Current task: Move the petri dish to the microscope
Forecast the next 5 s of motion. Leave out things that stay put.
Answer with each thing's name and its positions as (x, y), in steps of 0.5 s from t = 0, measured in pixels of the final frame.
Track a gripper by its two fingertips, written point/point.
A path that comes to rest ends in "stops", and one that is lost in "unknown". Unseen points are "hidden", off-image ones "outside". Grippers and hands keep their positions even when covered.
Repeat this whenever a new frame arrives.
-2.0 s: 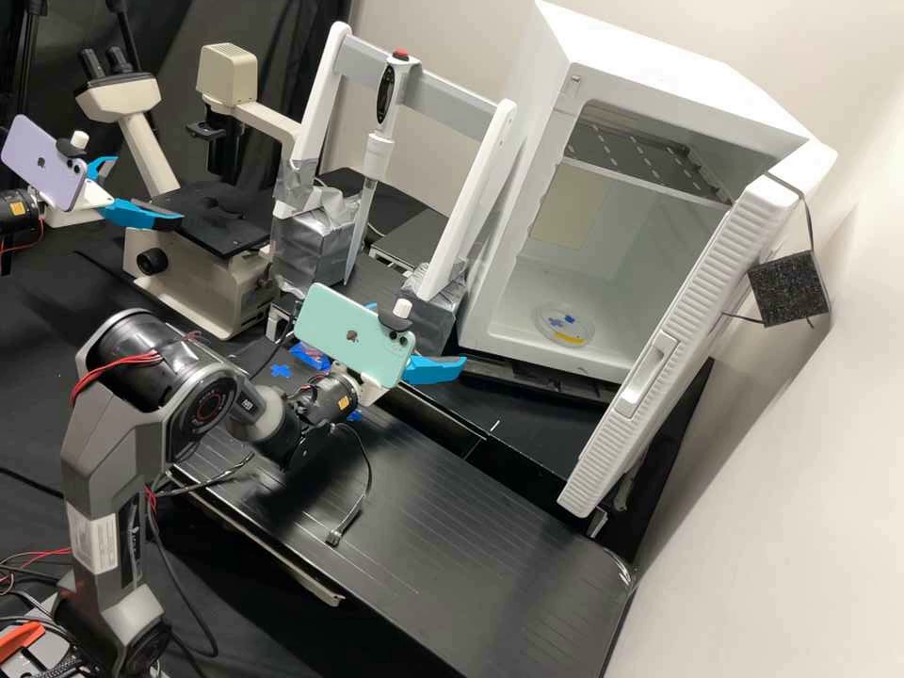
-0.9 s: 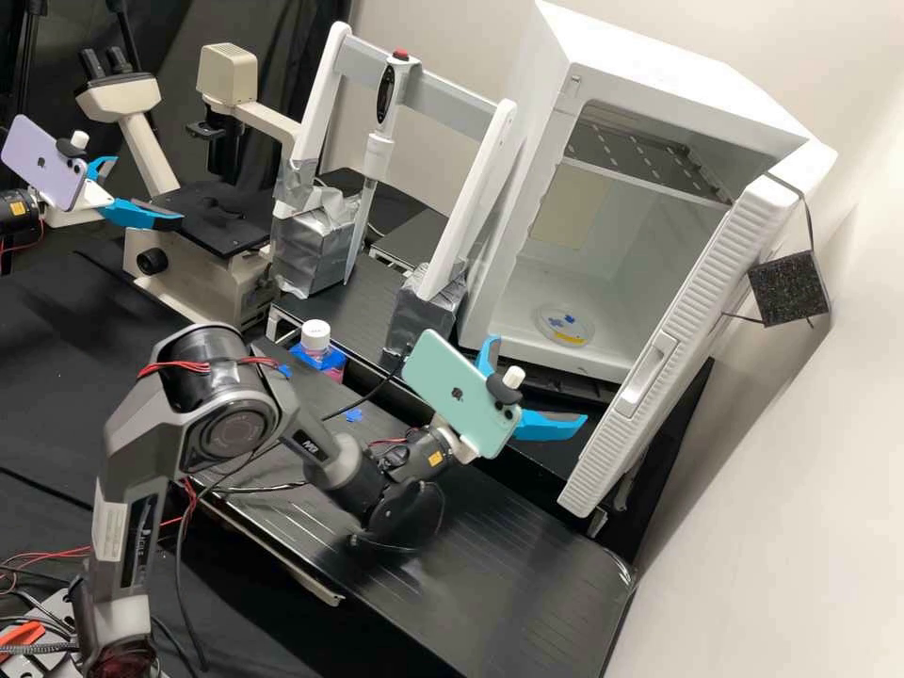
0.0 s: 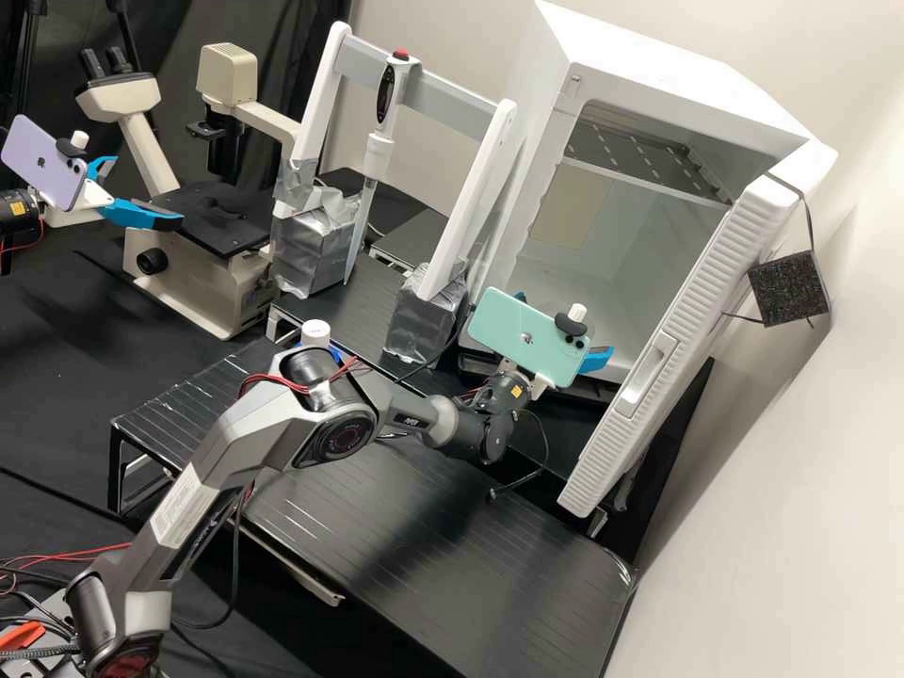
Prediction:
clear petri dish: (565, 325) hidden hidden hidden hidden hidden hidden hidden hidden hidden (596, 340)
robot's right gripper: (613, 350)/(518, 293) (618, 344)/(525, 297) (622, 345)/(529, 298) (628, 341)/(533, 301) (632, 338)/(535, 301) (615, 326)/(556, 304) (614, 327)/(556, 305) (613, 327)/(555, 305) (613, 329)/(555, 306) (629, 332)/(568, 308) (625, 337)/(564, 312)

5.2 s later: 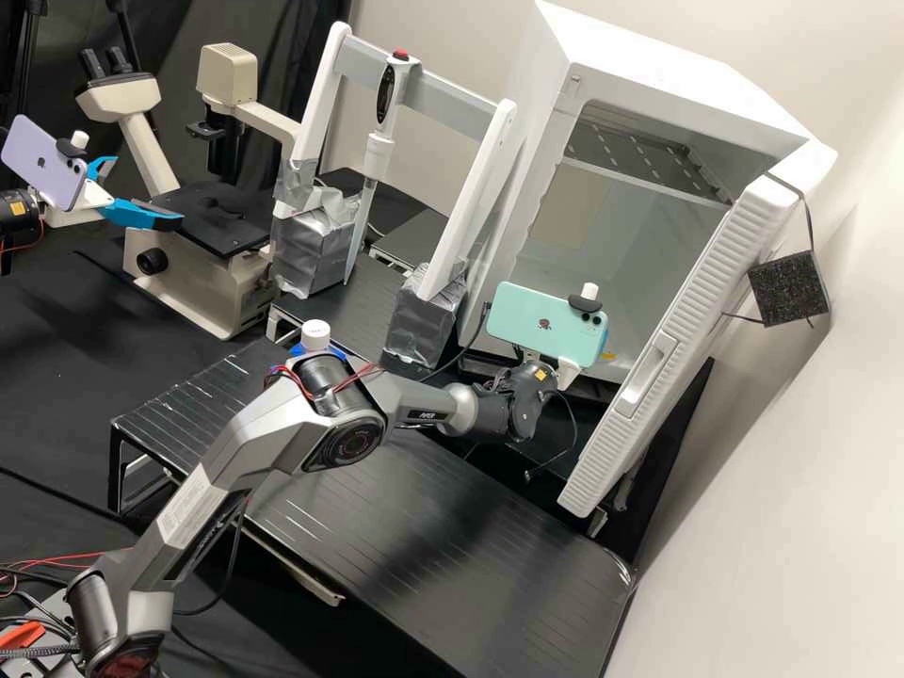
robot's right gripper: (623, 335)/(562, 311) (610, 309)/(548, 286) (627, 316)/(525, 279) (622, 289)/(554, 267) (671, 321)/(554, 275) (649, 321)/(534, 278) (642, 322)/(529, 279) (639, 322)/(527, 279) (642, 330)/(535, 288) (644, 343)/(543, 300) (647, 353)/(549, 308)

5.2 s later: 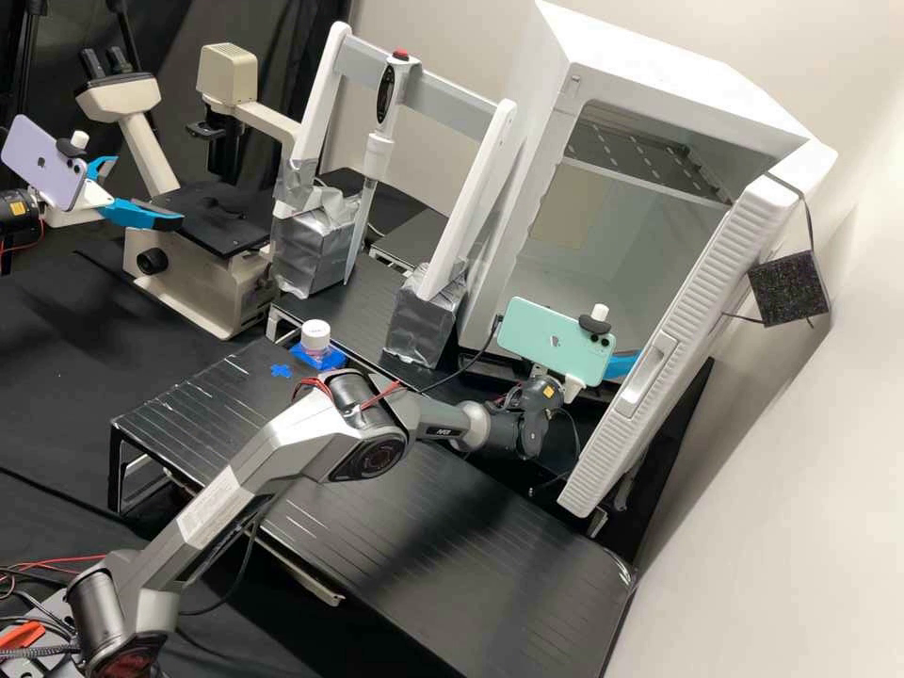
clear petri dish: (596, 340) (596, 340) (596, 340) (596, 340) (596, 340) (596, 340) (595, 331) (578, 297) (531, 332) (520, 343) (474, 364)
robot's right gripper: (643, 358)/(547, 311) (646, 360)/(550, 311) (652, 365)/(557, 315) (640, 347)/(583, 318) (638, 347)/(581, 318) (637, 348)/(581, 318) (637, 344)/(580, 313) (621, 303)/(559, 273) (569, 340)/(506, 314) (559, 351)/(495, 327) (519, 382)/(450, 359)

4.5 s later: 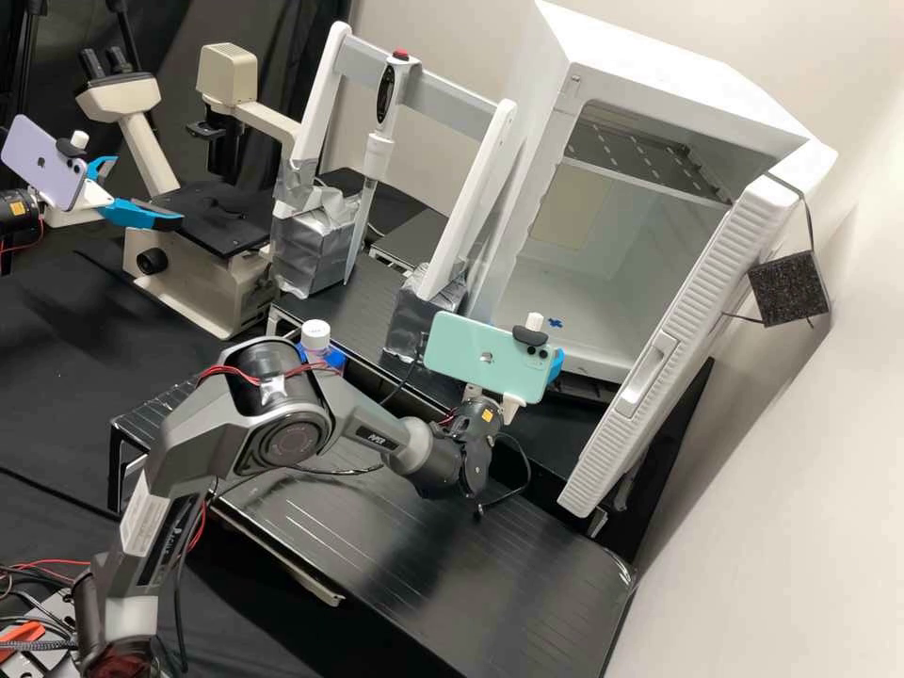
clear petri dish: (520, 343) (474, 364) (427, 384) (331, 305) (237, 245) (178, 208) hidden hidden hidden hidden (216, 197)
robot's right gripper: (559, 351)/(495, 327) (519, 382)/(450, 359) (472, 399)/(400, 378) (374, 304)/(296, 296) (275, 234)/(188, 238) (219, 188)/(130, 202) (225, 174)/(143, 183) (236, 176)/(162, 178) (245, 184)/(175, 181) (245, 181)/(177, 179) (251, 186)/(186, 183)

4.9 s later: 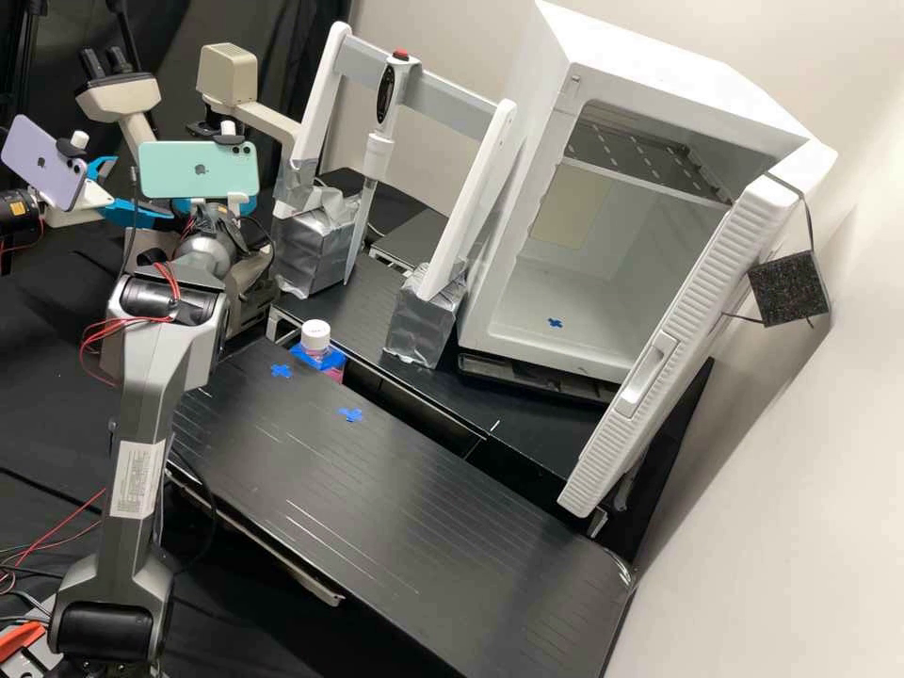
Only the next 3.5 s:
robot's right gripper: (249, 186)/(184, 183) (251, 184)/(187, 179) (245, 189)/(182, 184) (265, 195)/(160, 187) (272, 191)/(165, 178) (278, 179)/(163, 160) (276, 213)/(141, 207) (286, 277)/(138, 255)

